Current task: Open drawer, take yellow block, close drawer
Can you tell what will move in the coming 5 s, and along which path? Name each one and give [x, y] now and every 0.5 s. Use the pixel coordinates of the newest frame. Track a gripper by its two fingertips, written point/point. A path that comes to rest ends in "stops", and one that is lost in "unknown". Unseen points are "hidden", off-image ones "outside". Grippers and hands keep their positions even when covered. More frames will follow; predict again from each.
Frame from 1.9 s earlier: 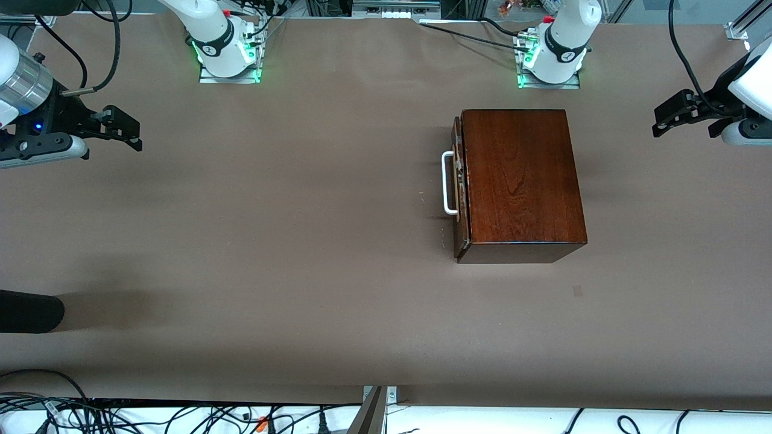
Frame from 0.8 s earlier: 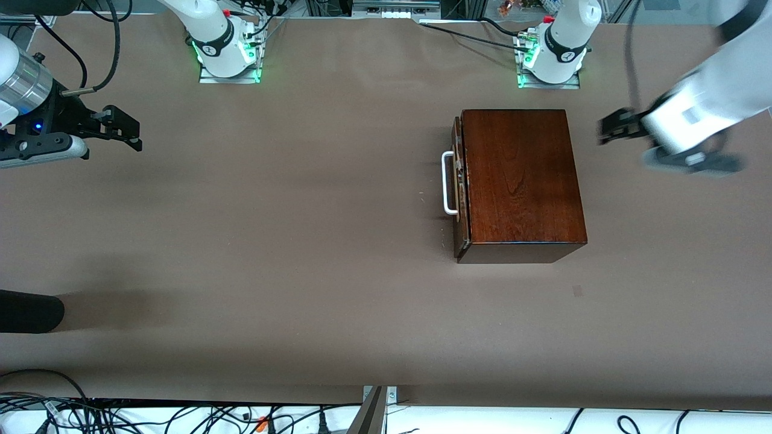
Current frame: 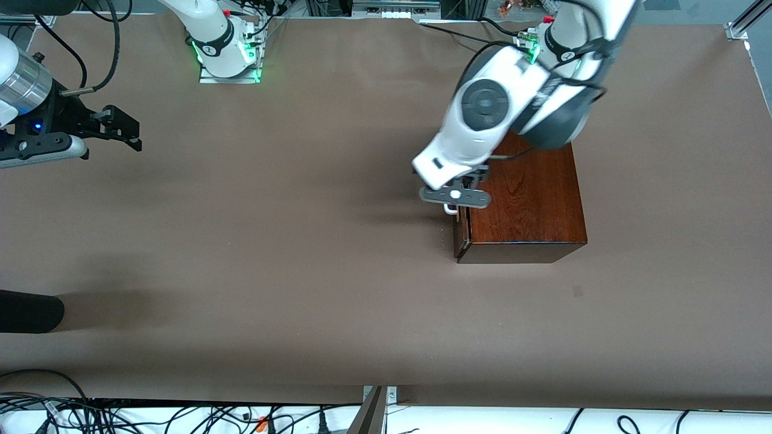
wooden drawer with white handle: [510, 184] [510, 184] [510, 184] [510, 184] [510, 184] [509, 184] [502, 184] [480, 184] stops
yellow block: hidden hidden hidden hidden hidden hidden [463, 168] [444, 168] stops
robot's left gripper: [428, 175]/[467, 181] [410, 175]/[445, 180] [417, 178]/[452, 181] [417, 179]/[451, 181] [416, 178]/[449, 181] [412, 177]/[444, 179] [402, 178]/[435, 180] [379, 177]/[412, 181] [376, 176]/[409, 180] [374, 170]/[408, 175] [401, 166]/[440, 172]
robot's right gripper: [89, 155]/[138, 148] [89, 155]/[138, 148] [89, 155]/[138, 147] [89, 155]/[138, 148] [90, 155]/[138, 148] [90, 155]/[138, 148] [90, 155]/[138, 148] [89, 155]/[137, 148] [89, 155]/[137, 148] [89, 155]/[137, 148] [105, 162]/[151, 154]

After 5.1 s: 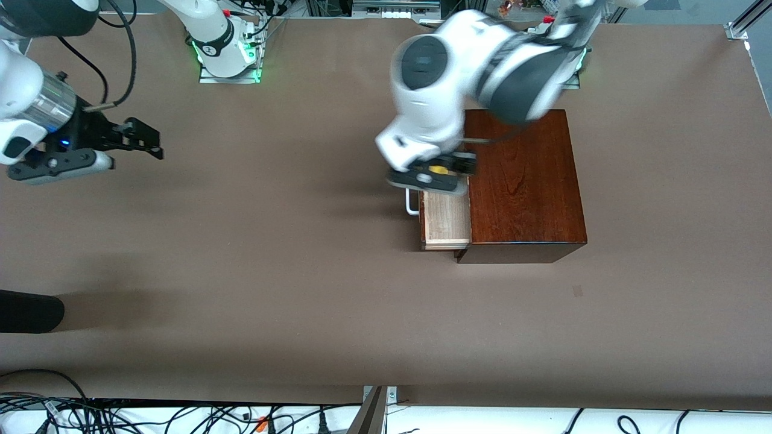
yellow block: [439, 168] [439, 168] [439, 168] [439, 168] [439, 168] [439, 168] [439, 167] [439, 165] [439, 163] [385, 178] [290, 206]
robot's left gripper: [417, 170]/[458, 176] [537, 201]/[585, 205] [627, 182]/[680, 192] [649, 149]/[700, 155] [648, 142]/[699, 148] [651, 142]/[703, 148] [647, 148]/[697, 154] stops
robot's right gripper: [115, 164]/[159, 156] [192, 155]/[230, 131] [328, 136]/[351, 103] [412, 159]/[423, 126] [436, 160]/[440, 131] [434, 173]/[437, 145] [434, 179]/[436, 153] [435, 177]/[436, 161] [434, 176]/[435, 159] [412, 164]/[418, 145] [305, 197]/[323, 176]

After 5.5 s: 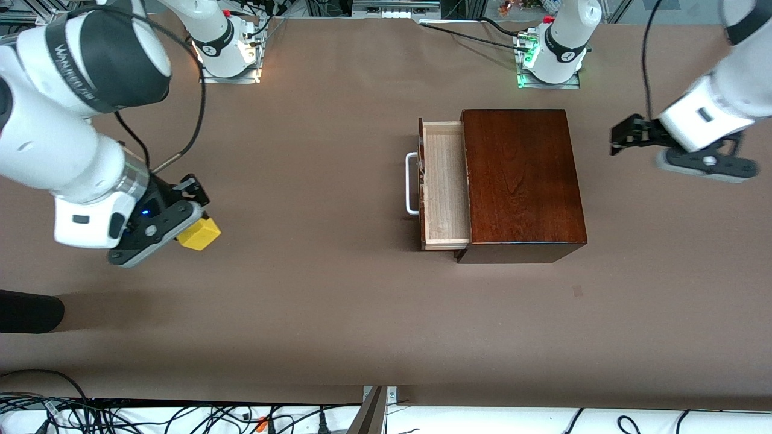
wooden drawer with white handle: [475, 184] [475, 184] [475, 184] [475, 184] [479, 184] [486, 184] [496, 184] [509, 184] stops
yellow block: [198, 233] [165, 241] [164, 244] [174, 244] [184, 244] [191, 244] stops
robot's left gripper: [615, 151]/[663, 159] [506, 147]/[544, 167] [405, 157]/[428, 190] [375, 167]/[380, 201] [399, 167]/[398, 200] [412, 166]/[410, 199] [427, 166]/[424, 200] [440, 168]/[438, 201] [445, 169]/[443, 203] [447, 171]/[446, 206] [450, 161]/[465, 199]
robot's right gripper: [179, 234]/[204, 217] [144, 241]/[170, 227] [140, 242]/[165, 235] [152, 238]/[174, 237] [178, 238]/[198, 239] [183, 240]/[206, 241] [143, 235]/[181, 234] [96, 184]/[143, 181] [81, 170]/[130, 166] [69, 160]/[120, 155] [75, 163]/[126, 158]

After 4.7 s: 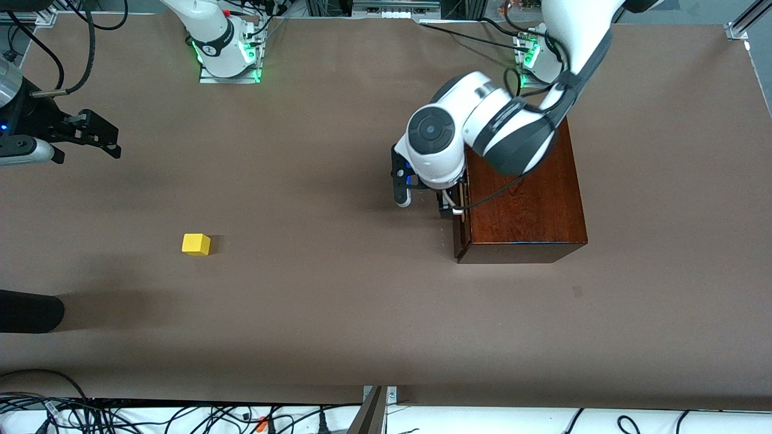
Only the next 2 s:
robot's left gripper: [444, 171]/[447, 207] [464, 161]/[488, 197] [538, 168]/[579, 197] [618, 164]/[668, 175] [653, 157]/[702, 160]
robot's right gripper: [65, 159]/[117, 155] [83, 164]/[134, 157] stops

